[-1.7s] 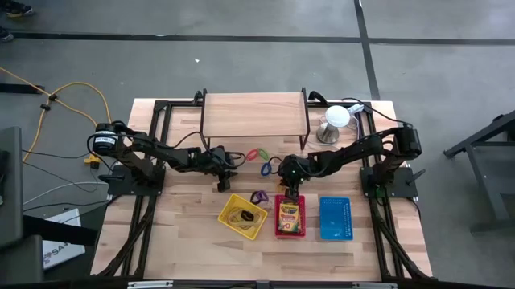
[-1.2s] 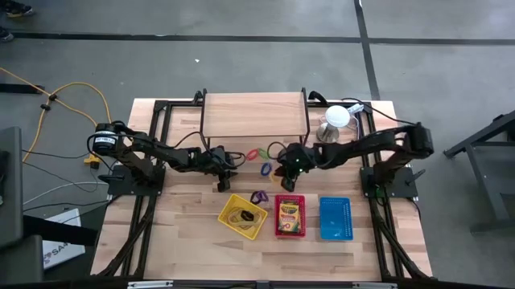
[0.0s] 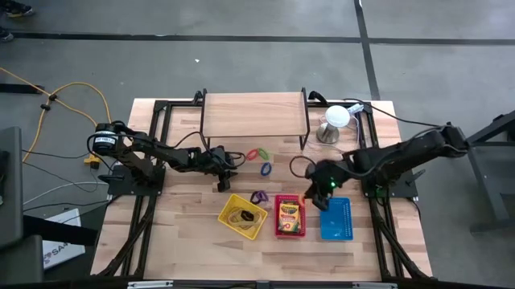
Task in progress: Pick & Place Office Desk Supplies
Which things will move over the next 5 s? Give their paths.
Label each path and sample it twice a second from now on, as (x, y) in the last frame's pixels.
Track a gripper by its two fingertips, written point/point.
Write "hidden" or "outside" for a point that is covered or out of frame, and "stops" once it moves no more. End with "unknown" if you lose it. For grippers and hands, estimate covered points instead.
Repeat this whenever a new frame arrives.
orange hair tie: (304, 200) (321, 221) hidden hidden hidden hidden hidden hidden (332, 228) stops
robot's right gripper: (304, 197)/(304, 196) (322, 216)/(323, 215) (335, 218)/(335, 217) (338, 219)/(339, 218) (336, 221)/(337, 219) (335, 222)/(338, 218) (327, 213)/(330, 210) (326, 215)/(328, 212) (323, 199)/(325, 197) (312, 167)/(314, 164) (309, 154)/(312, 152)

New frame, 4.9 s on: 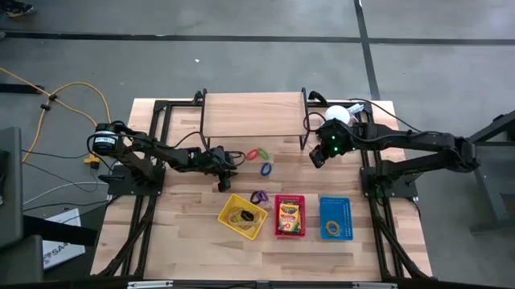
robot's left gripper: (237, 170)/(238, 174) (237, 170)/(238, 175) (237, 171)/(238, 175) (237, 170)/(238, 175) (243, 165)/(244, 170) (248, 166)/(248, 171) (249, 157)/(250, 162) (250, 155)/(251, 159) stops

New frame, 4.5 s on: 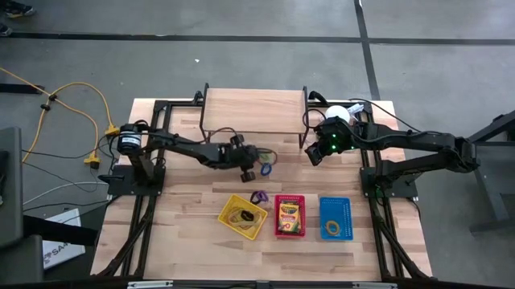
red hair tie: hidden hidden hidden hidden hidden hidden hidden (271, 170) (281, 174) (286, 178) (288, 178)
robot's left gripper: (253, 154)/(255, 158) (253, 155)/(254, 160) (255, 156)/(256, 161) (254, 156)/(255, 160) (254, 158)/(255, 159) (258, 165)/(259, 165) (263, 167)/(264, 168) (273, 175)/(273, 176) (281, 176)/(281, 178) (284, 180)/(284, 181) (285, 180)/(285, 181)
robot's right gripper: (305, 151)/(307, 149) (304, 151)/(307, 149) (303, 149)/(305, 147) (302, 149)/(304, 147) (302, 149)/(304, 147) (302, 149)/(304, 147) (302, 149)/(304, 147) (302, 149)/(304, 147) (302, 148)/(304, 146) (300, 160)/(302, 157) (298, 172)/(299, 163)

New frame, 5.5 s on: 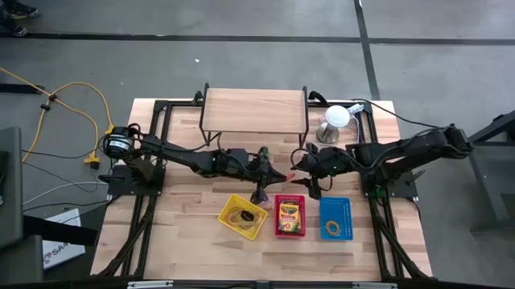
red hair tie: (290, 177) (290, 177) (289, 178) (289, 180) (289, 184) (288, 187) (288, 189) hidden hidden hidden hidden
robot's right gripper: (291, 182)/(291, 171) (287, 184)/(287, 173) (286, 184)/(285, 174) (286, 182)/(286, 178) (286, 181)/(286, 179) (287, 183)/(287, 181) (299, 191)/(299, 189) (326, 204)/(326, 202) (332, 218)/(332, 217) (334, 224)/(334, 223) (334, 222)/(336, 219)

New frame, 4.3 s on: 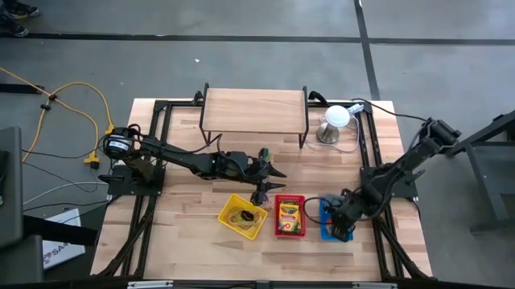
robot's left gripper: (287, 179)/(286, 187) (287, 179)/(286, 187) (287, 179)/(286, 187) (286, 179)/(285, 187) (283, 181)/(283, 189) (282, 182)/(281, 189) (281, 182)/(280, 190) (281, 182)/(280, 190) (273, 182)/(272, 189) (265, 173)/(264, 180) (264, 176)/(261, 182)
robot's right gripper: (334, 224)/(334, 222) (333, 223)/(334, 221) (334, 223)/(337, 217) (334, 223)/(336, 217) (326, 208)/(328, 203) (317, 183)/(319, 178) (312, 162)/(315, 158) (311, 159)/(314, 154) (304, 156)/(307, 151) stops

